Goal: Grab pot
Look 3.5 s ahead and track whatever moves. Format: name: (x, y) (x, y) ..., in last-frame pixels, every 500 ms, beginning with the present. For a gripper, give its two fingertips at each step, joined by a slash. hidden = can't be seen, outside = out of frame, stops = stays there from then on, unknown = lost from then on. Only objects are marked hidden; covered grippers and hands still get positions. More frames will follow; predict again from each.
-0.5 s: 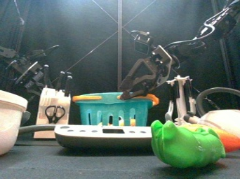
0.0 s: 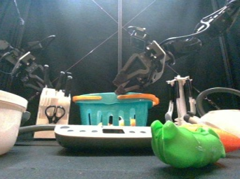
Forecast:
left gripper: (45, 93)/(53, 87) (26, 92)/(29, 88) (7, 91)/(5, 89) (11, 91)/(0, 91) (11, 104)/(0, 102) (12, 109)/(0, 111) (16, 112)/(0, 116) (17, 114)/(0, 119)
right gripper: (114, 83)/(116, 94) (107, 82)/(109, 94) (100, 80)/(102, 94) (100, 82)/(103, 96) (102, 85)/(105, 99) stops

